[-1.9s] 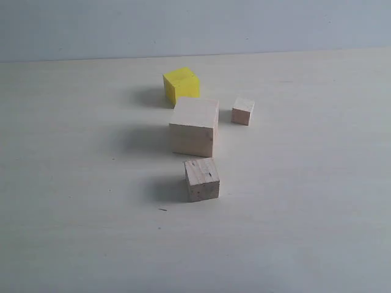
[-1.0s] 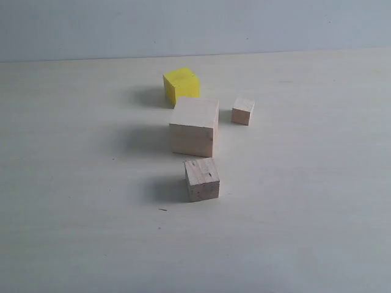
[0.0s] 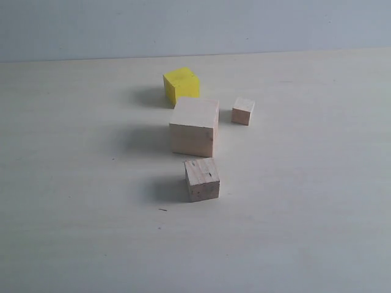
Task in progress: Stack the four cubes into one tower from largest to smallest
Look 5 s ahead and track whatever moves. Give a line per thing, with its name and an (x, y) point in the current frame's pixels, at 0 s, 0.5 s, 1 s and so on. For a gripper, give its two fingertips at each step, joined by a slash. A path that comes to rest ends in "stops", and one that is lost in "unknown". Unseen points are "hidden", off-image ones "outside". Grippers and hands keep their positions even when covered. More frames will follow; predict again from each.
large wooden cube: (194, 126) (194, 126) (194, 126) (194, 126) (194, 126) (194, 126) (194, 126) (194, 127) (190, 133) (182, 140) (182, 140)
robot's right gripper: outside outside (374, 76)/(374, 76) (327, 66)/(327, 66) (282, 70)/(282, 70) (238, 63)/(238, 63) (207, 76)/(207, 76) (201, 100)/(201, 100) (184, 112)/(184, 111) (172, 94)/(172, 94) (221, 90)/(221, 90)

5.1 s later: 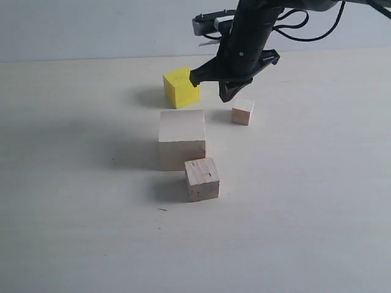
robot's right gripper: (223, 99)/(223, 99) (215, 124)/(216, 124) (212, 126)/(212, 126) (207, 127)/(207, 127) (211, 135)/(212, 135) (219, 136)/(219, 136) (213, 42)/(214, 42) (177, 69)/(208, 61) (158, 58)/(193, 54) (161, 73)/(194, 68) (165, 68)/(197, 60)

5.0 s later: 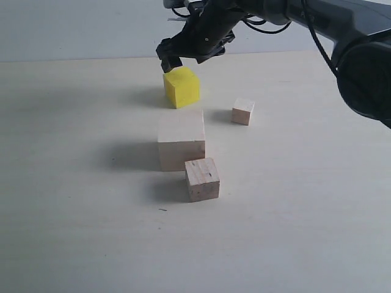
yellow cube: (181, 87) (181, 87) (181, 87) (181, 87) (181, 87) (181, 88) (181, 89) (196, 91) (213, 97) (216, 100) (217, 100)
robot's right gripper: (165, 68)/(197, 60) (161, 79)/(191, 68) (162, 78)/(193, 67) (166, 84)/(197, 73) (167, 85)/(197, 75) (166, 87)/(197, 77) (170, 87)/(194, 78) (183, 94)/(207, 83) (206, 101)/(230, 88) (207, 103)/(232, 90) (200, 106)/(226, 93)

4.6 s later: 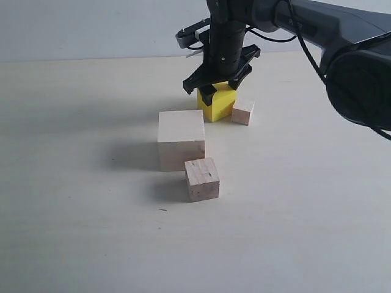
yellow cube: (217, 101) (217, 100) (218, 100) (218, 90) (218, 80) (216, 77) (211, 84) (205, 92) (194, 96) (185, 101) (185, 107)
robot's right gripper: (207, 104)/(232, 90) (200, 106)/(225, 93) (208, 110)/(231, 95) (208, 63)/(236, 50) (221, 49)/(257, 39) (215, 95)/(235, 70) (233, 99)/(236, 68) (208, 111)/(206, 81) (180, 116)/(179, 85) (190, 123)/(189, 93) (189, 124)/(189, 94)

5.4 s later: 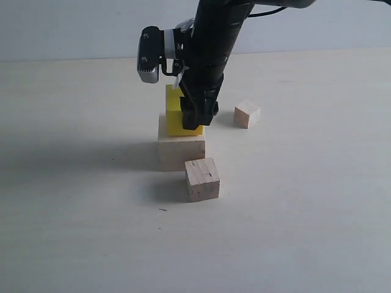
robot's right gripper: (188, 127)/(187, 97) (187, 125)/(186, 96) (187, 125)/(186, 95) (184, 126)/(183, 95) (181, 124)/(181, 93) (180, 125)/(180, 87) (177, 127)/(180, 81) (173, 119)/(177, 71) (168, 97)/(183, 52) (197, 81)/(203, 77) (198, 87)/(198, 87)

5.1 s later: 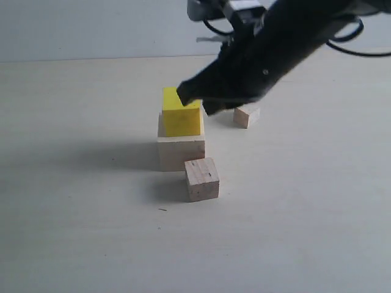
robot's right gripper: (207, 110)/(207, 110) (229, 161)/(229, 161) (216, 159)/(218, 159) (192, 190)/(228, 175) (173, 183)/(219, 171) (173, 186)/(220, 177) (181, 184)/(228, 175) (182, 184)/(225, 177) (175, 182)/(218, 173) (186, 188)/(225, 178) (180, 193)/(223, 182)

